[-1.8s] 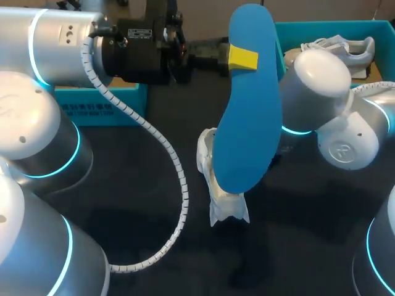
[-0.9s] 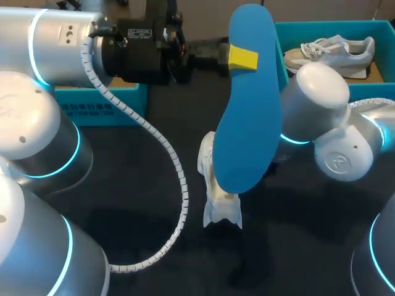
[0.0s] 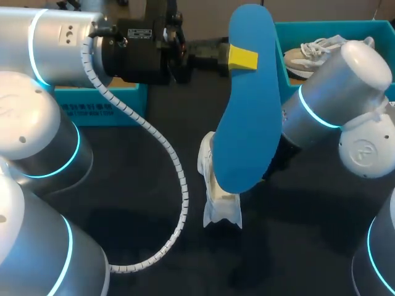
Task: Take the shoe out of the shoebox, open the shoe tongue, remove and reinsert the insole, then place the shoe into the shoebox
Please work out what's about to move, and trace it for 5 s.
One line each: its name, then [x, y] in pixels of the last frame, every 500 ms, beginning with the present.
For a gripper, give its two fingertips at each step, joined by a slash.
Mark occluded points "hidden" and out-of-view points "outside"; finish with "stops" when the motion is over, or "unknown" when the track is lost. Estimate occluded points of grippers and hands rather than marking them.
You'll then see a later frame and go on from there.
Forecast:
blue and black insole: [249, 104] [249, 104] [249, 104] [249, 104] [249, 104] [249, 104] [249, 104] [247, 101] [219, 87] [196, 80] [176, 76]
robot's left gripper: [257, 63]/[257, 62] [257, 63]/[257, 62] [257, 63]/[257, 62] [257, 63]/[257, 62] [257, 63]/[257, 62] [257, 63]/[257, 62] [257, 63]/[257, 62] [258, 64]/[258, 63] [227, 71]/[227, 72] [196, 74]/[196, 76] [175, 77]/[175, 79]
robot's right gripper: [222, 177]/[250, 182] [217, 164]/[244, 170] [225, 145]/[246, 157] [229, 129]/[244, 145] [242, 114]/[247, 136] [243, 114]/[245, 136] [242, 102]/[244, 127] stops

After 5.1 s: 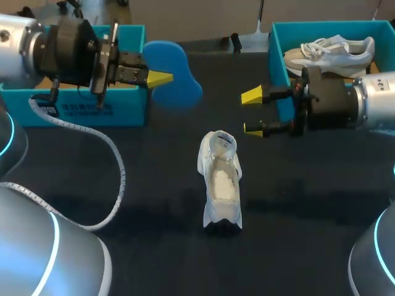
blue and black insole: [172, 75] [172, 86] [172, 97] [172, 109] [182, 118] [194, 125] [207, 129] [216, 128] [219, 128] [221, 130] [221, 134]
robot's left gripper: [173, 73]/[173, 75] [175, 75]/[175, 77] [172, 101]/[172, 103] [171, 115]/[171, 116] [178, 129]/[177, 129] [199, 143]/[199, 144] [214, 147]/[214, 147] [220, 142]/[220, 143] [218, 141]/[217, 143] [200, 135]/[195, 148] [183, 128]/[174, 145]
robot's right gripper: [242, 102]/[244, 127] [242, 102]/[244, 127] [242, 102]/[244, 127] [242, 102]/[244, 127] [235, 108]/[237, 134] [218, 105]/[223, 130] [211, 111]/[214, 124] [212, 118]/[213, 125] [214, 122]/[214, 123] [218, 124]/[218, 126] [218, 132]/[219, 133]

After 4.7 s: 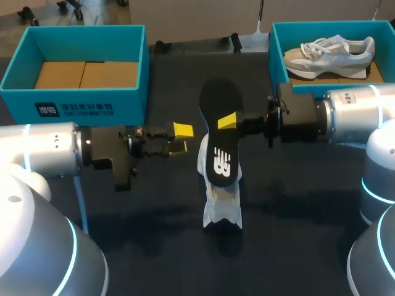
blue and black insole: [222, 131] [220, 137] [219, 143] [217, 144] [215, 143] [212, 143] [209, 143] [207, 144] [205, 144] stops
robot's left gripper: [191, 132]/[185, 146] [185, 124]/[172, 143] [189, 121]/[164, 144] [192, 118]/[162, 139] [202, 108]/[167, 129] [212, 103]/[173, 119] [214, 103]/[173, 116] [215, 107]/[173, 117] [221, 108]/[178, 116] [219, 109]/[176, 117] [219, 111]/[175, 118]
robot's right gripper: [218, 127]/[218, 128] [218, 135]/[218, 136] [216, 139]/[216, 140] [213, 140]/[214, 141] [211, 140]/[211, 141] [209, 139]/[209, 140] [205, 140]/[206, 141] [203, 139]/[203, 140] stops

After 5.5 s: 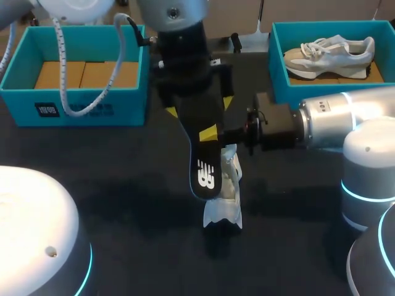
blue and black insole: [202, 142] [205, 139] [208, 136] [215, 136] [215, 136] [216, 135] [214, 134] [205, 135] [194, 139] [191, 136] [191, 138]
robot's left gripper: [223, 106]/[180, 114] [218, 83]/[178, 102] [192, 82]/[161, 111] [172, 76]/[154, 111] [164, 79]/[156, 116] [162, 81]/[158, 118] [166, 90]/[164, 124] [175, 94]/[174, 124] [192, 99]/[191, 121] [197, 110]/[197, 123] [198, 119]/[198, 121]
robot's right gripper: [200, 139]/[200, 140] [199, 135]/[200, 136] [205, 131]/[205, 132] [212, 131]/[212, 132] [217, 133]/[217, 134] [218, 131]/[218, 132] [210, 129]/[211, 130] [202, 129]/[202, 130] [190, 133]/[190, 134] [187, 130]/[187, 131] [187, 131]/[187, 132]

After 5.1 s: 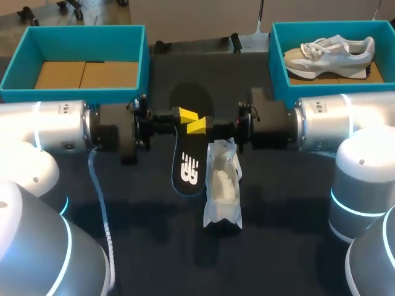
blue and black insole: [191, 138] [191, 147] [191, 149] [191, 151] [190, 152] [187, 151] [182, 146] [181, 143] [181, 140] [186, 142] [201, 149]
robot's left gripper: [198, 119]/[198, 121] [200, 129]/[200, 131] [197, 131]/[197, 134] [198, 133]/[198, 136] [198, 133]/[198, 136] [195, 135]/[195, 137] [191, 132]/[190, 135] [190, 137]/[190, 140] [193, 137]/[193, 140] [195, 141]/[195, 144] [211, 150]/[211, 153]
robot's right gripper: [187, 132]/[187, 133] [200, 130]/[205, 145] [221, 141]/[232, 148] [236, 137]/[247, 145] [237, 137]/[249, 144] [249, 148]/[260, 135] [257, 153]/[261, 130] [254, 164]/[259, 134] [258, 167]/[264, 136] [262, 174]/[265, 139] [257, 174]/[257, 138]

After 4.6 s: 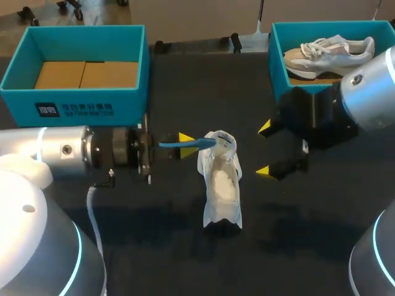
blue and black insole: [188, 144] [204, 150] [210, 158] [213, 162] [214, 162] [214, 162] [214, 162] [214, 162] [216, 163] [221, 167] [228, 175]
robot's left gripper: [199, 144]/[199, 147] [213, 152]/[213, 154] [217, 160]/[218, 162] [218, 163]/[219, 165] [218, 163]/[219, 165] [218, 163]/[219, 165] [218, 163]/[219, 165] [218, 163]/[219, 165] [219, 163]/[219, 165] [226, 167]/[226, 169] [233, 173]/[233, 176]
robot's right gripper: [260, 174]/[262, 138] [257, 173]/[257, 138] [257, 188]/[255, 152] [255, 189]/[254, 154] [254, 189]/[254, 154] [256, 190]/[254, 155] [255, 187]/[251, 153] [255, 199]/[251, 165] [258, 199]/[255, 165] stops

